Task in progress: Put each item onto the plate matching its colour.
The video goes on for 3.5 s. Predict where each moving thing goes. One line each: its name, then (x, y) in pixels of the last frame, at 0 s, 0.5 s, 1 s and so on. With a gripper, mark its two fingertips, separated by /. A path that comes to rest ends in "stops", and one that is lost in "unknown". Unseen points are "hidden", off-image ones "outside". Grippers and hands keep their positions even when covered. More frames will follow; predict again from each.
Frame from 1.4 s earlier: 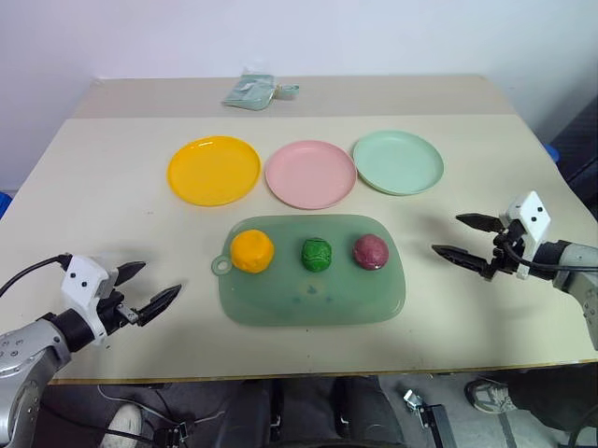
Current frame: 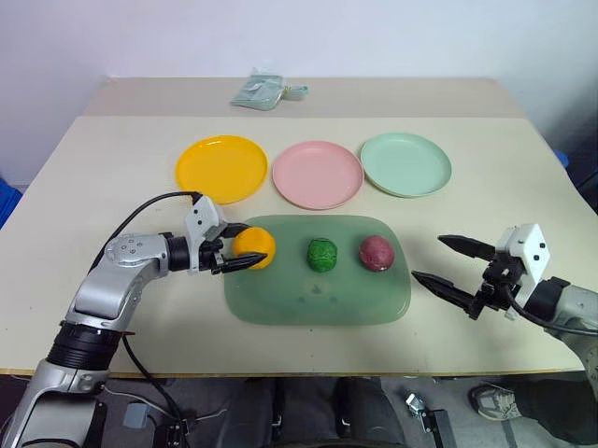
yellow bell pepper: (254, 248) (220, 198) (196, 172) (197, 170) (189, 173) (197, 171) (194, 172) (189, 173)
green cabbage: (322, 255) (322, 254) (320, 255) (333, 243) (386, 181) (405, 172) (401, 171) (398, 169)
reddish-purple round vegetable: (377, 253) (376, 252) (374, 252) hidden (372, 250) (378, 251) (355, 223) (327, 186)
left gripper: (268, 255)/(252, 227) (235, 195)/(209, 183) (220, 172)/(185, 166) (270, 288)/(254, 246) (280, 291)/(262, 249) (280, 294)/(260, 252) (276, 287)/(254, 248) (243, 274)/(215, 242)
right gripper: (411, 272)/(437, 237) (377, 255)/(402, 218) (327, 256)/(347, 217) (325, 255)/(338, 227) (373, 185)/(393, 165) (368, 223)/(386, 188) (342, 229)/(361, 199) (311, 189)/(335, 171)

